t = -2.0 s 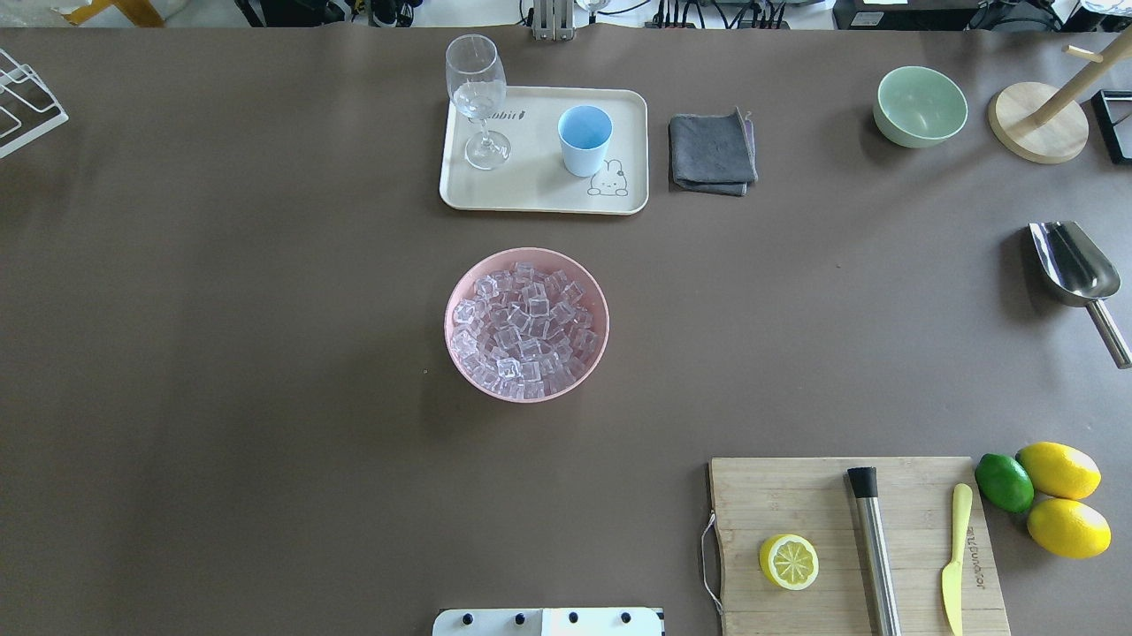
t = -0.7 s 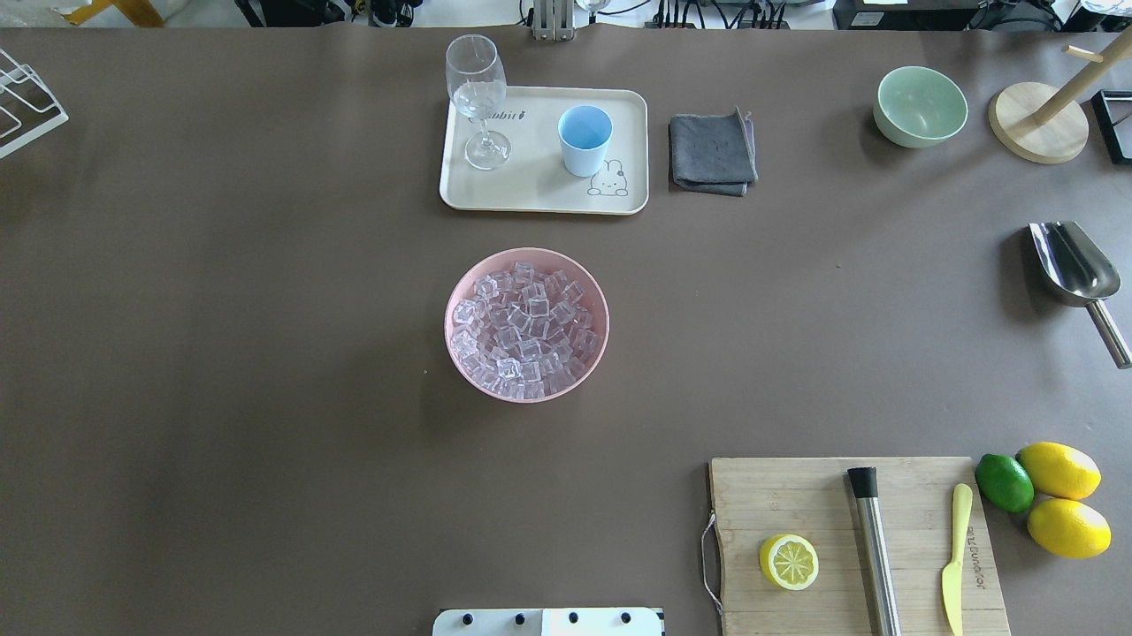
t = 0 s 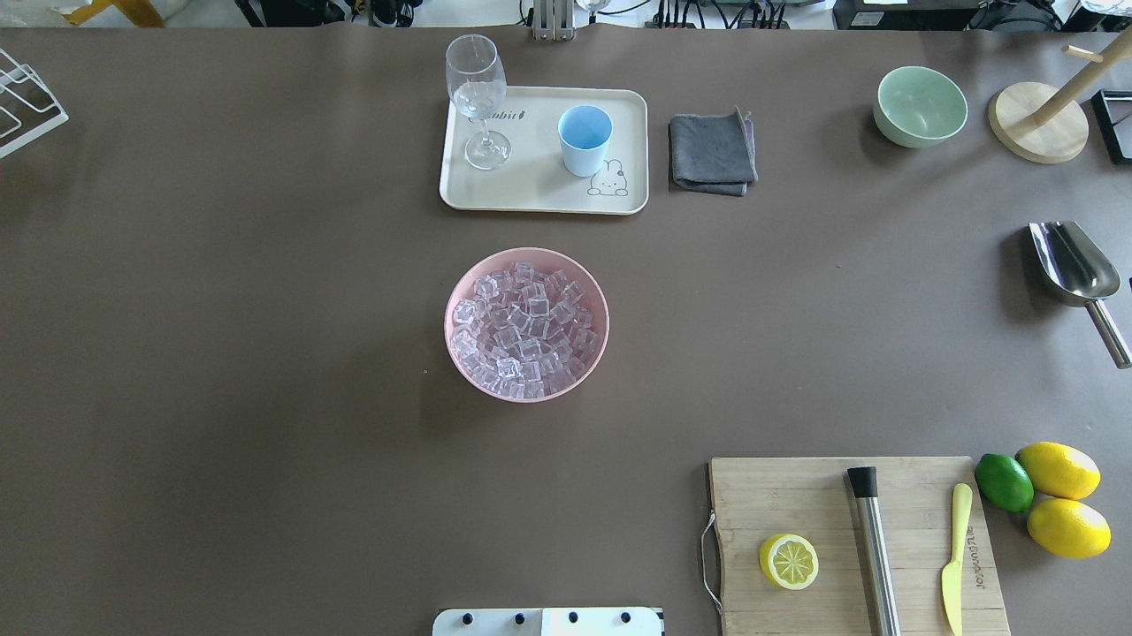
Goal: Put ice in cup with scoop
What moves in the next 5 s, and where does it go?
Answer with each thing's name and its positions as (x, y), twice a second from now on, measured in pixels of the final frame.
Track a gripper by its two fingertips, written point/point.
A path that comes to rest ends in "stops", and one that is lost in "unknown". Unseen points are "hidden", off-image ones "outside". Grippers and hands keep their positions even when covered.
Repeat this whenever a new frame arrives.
metal scoop: (1079, 276) (1079, 276) (1079, 276) (1079, 276) (1079, 276) (1079, 264) (1056, 225) (1039, 182) (1044, 155) (1025, 144) (919, 161)
robot's left gripper: outside outside outside/(36, 291) (188, 285)/(212, 329) (279, 290)/(294, 349) (331, 284)/(340, 345) (377, 292)/(382, 353) (413, 283)/(417, 342) (438, 285)/(441, 344) (459, 307)/(460, 367) (470, 312)/(471, 372)
robot's right gripper: (1127, 290)/outside (1111, 319)/outside (1092, 331)/outside (1080, 338)/outside (1087, 341)/(1119, 340) (1087, 332)/(1101, 331) (1065, 296)/(1079, 295) (1058, 262)/(1072, 258) (1068, 236)/(1084, 232) (1062, 224)/(1078, 219) (990, 229)/(1002, 218)

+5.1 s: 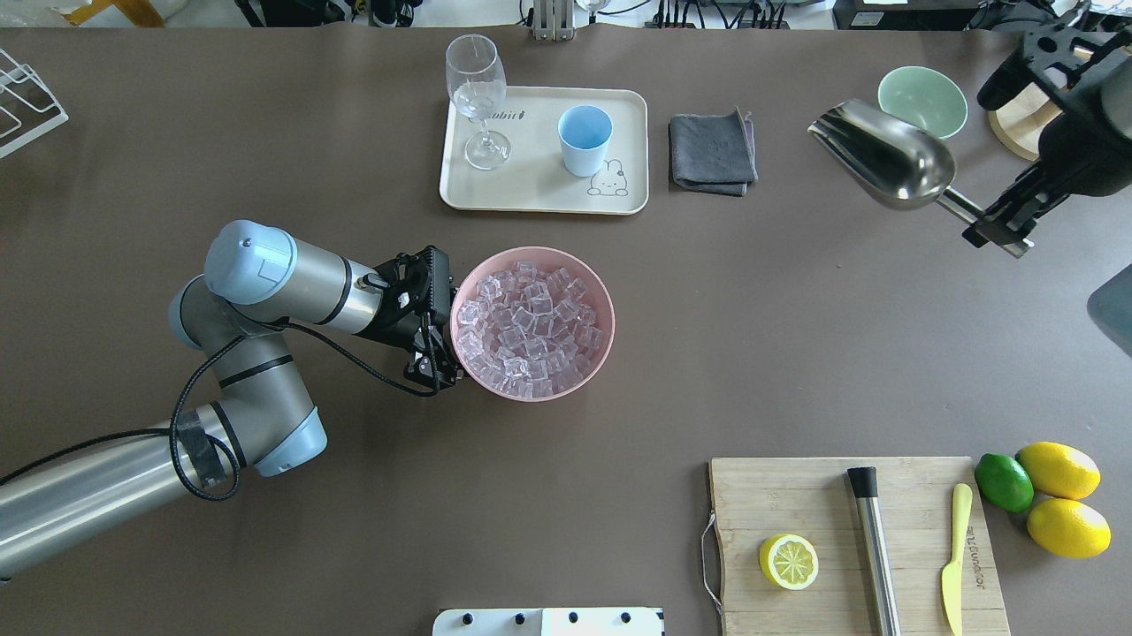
metal scoop: (902, 164) (810, 267) (817, 316) (755, 275) (699, 268) (665, 278) (641, 294) (620, 308) (603, 312) (586, 308) (570, 305)
robot's right gripper: (969, 239)/(980, 227) (899, 319)/(902, 301) (936, 341)/(934, 321) (861, 273)/(860, 254) (795, 277)/(794, 259) (760, 277)/(758, 260) (739, 288)/(737, 271) (722, 303)/(721, 286) (703, 308)/(703, 291) (682, 304)/(683, 288) (660, 306)/(662, 289)

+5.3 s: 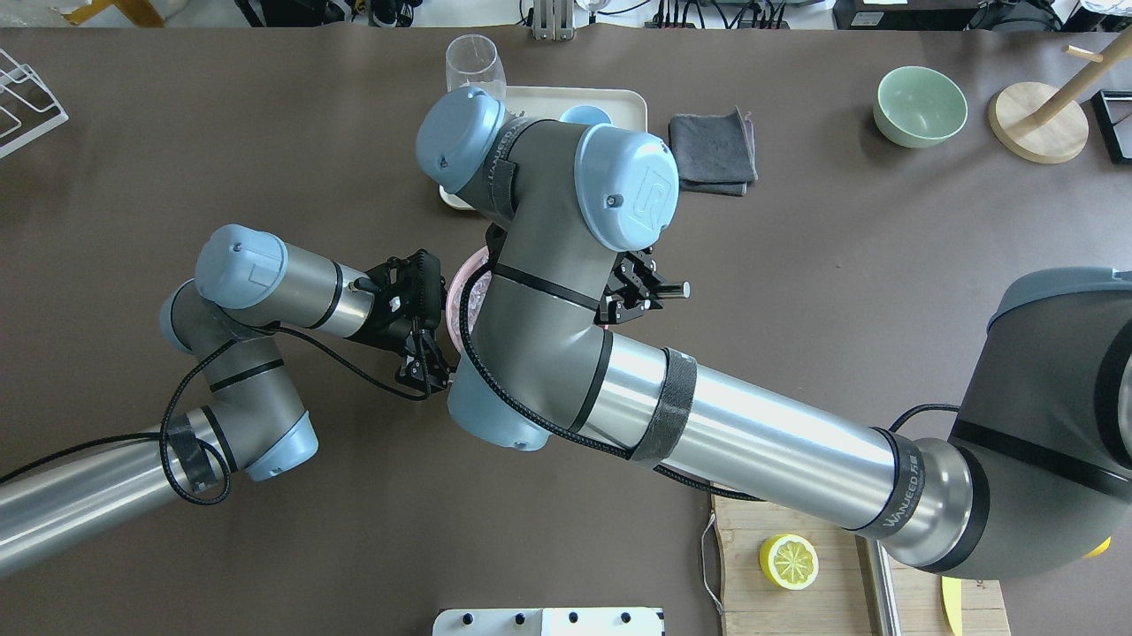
metal scoop: (559, 302) (549, 293) (538, 283) (537, 271) (541, 257) (545, 243) (579, 192) (645, 144) (711, 96) (695, 97) (670, 109)
pink bowl of ice: (527, 311) (525, 303) (523, 295) stops
clear ice cubes: hidden hidden (478, 256) (481, 246) (487, 230) (493, 213) (565, 199) (634, 152) (704, 105) hidden hidden
robot's left gripper: (463, 316)/(464, 376) (464, 317)/(465, 377) (463, 319)/(463, 378) (428, 293)/(427, 351) (414, 277)/(409, 334) (431, 261)/(427, 317) (437, 258)/(433, 314) (427, 264)/(422, 320) (390, 255)/(386, 314) (302, 211)/(306, 269) (140, 187)/(159, 244)
robot's right gripper: (655, 307)/(657, 290) (640, 304)/(643, 288) (632, 303)/(637, 288) (641, 312)/(646, 297) (636, 310)/(642, 295) (625, 303)/(633, 288) (632, 272)/(645, 259) (705, 236)/(719, 226) (743, 172)/(757, 166) (731, 150)/(746, 144) (711, 159)/(726, 152)

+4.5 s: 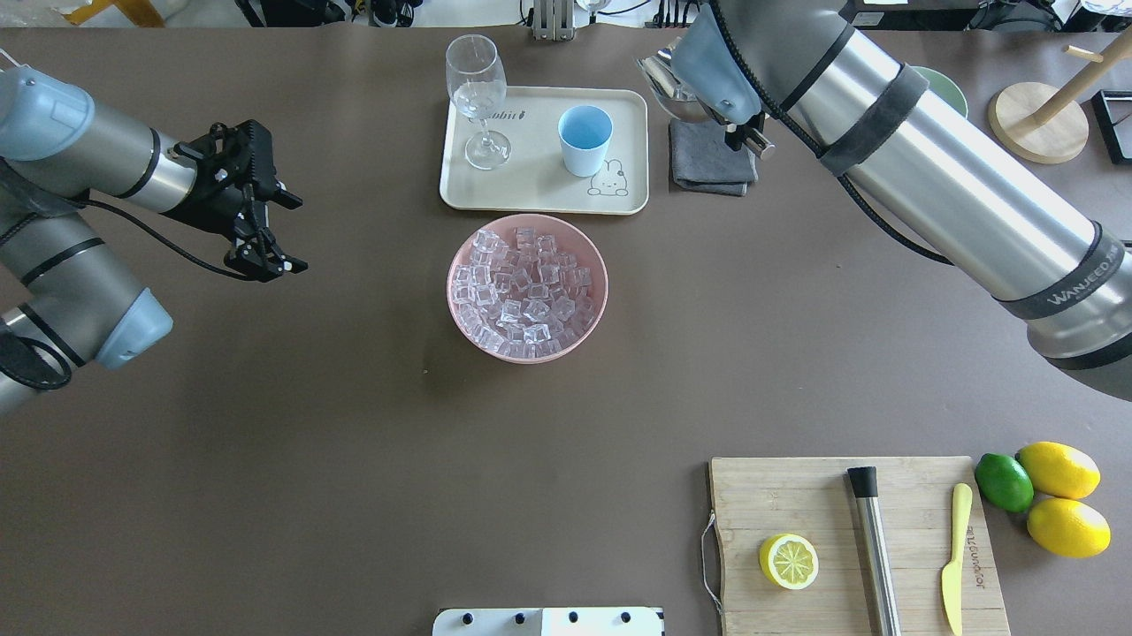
metal scoop: (693, 97) (669, 111) (651, 125) (644, 137) (657, 141) (740, 95) (876, 80) (973, 140) (980, 204) (943, 251) (905, 298)
clear ice cubes: hidden hidden (617, 127) (607, 123) hidden (582, 136) stops
robot's left gripper: (290, 208)/(295, 266) (126, 185)/(147, 241) outside/(35, 203) outside outside outside outside outside outside stops
robot's right gripper: (730, 150)/(746, 143) (708, 158)/(724, 151) (682, 165)/(696, 157) (687, 178)/(702, 170) (697, 178)/(712, 169) (776, 135)/(791, 126) (929, 140)/(946, 134) (982, 219)/(1001, 218) (965, 281)/(982, 284) (932, 319)/(948, 322) (902, 363)/(918, 366)

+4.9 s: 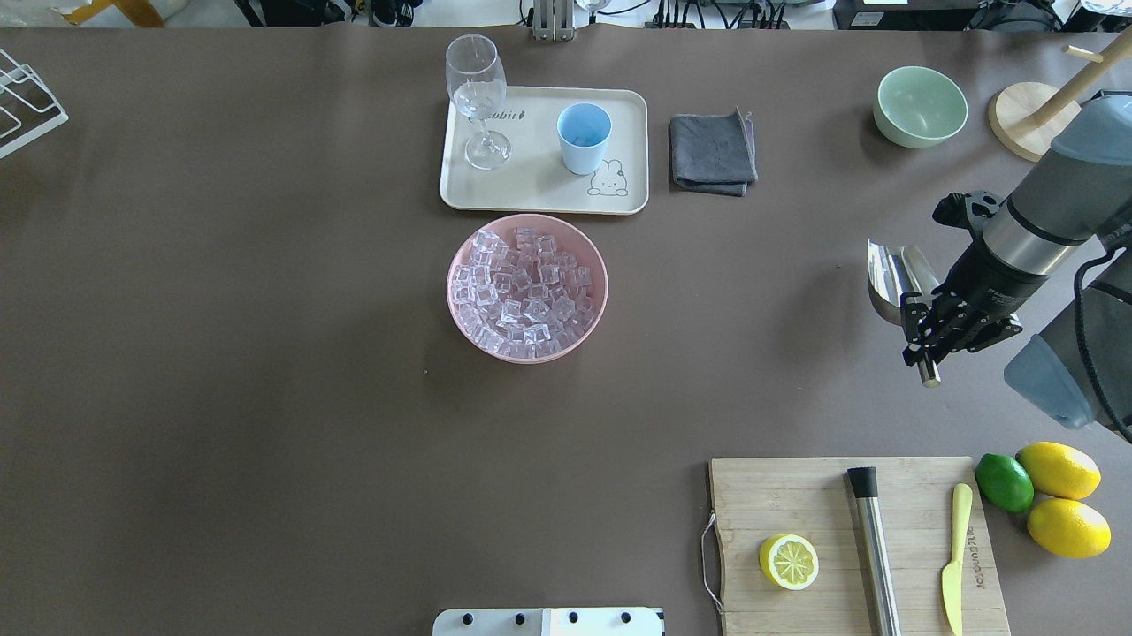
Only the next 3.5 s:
robot's right gripper: (903, 362)/(918, 364) (903, 369)/(918, 371) (908, 374)/(923, 374) (917, 350)/(953, 350) (980, 258)/(1045, 267) outside outside outside

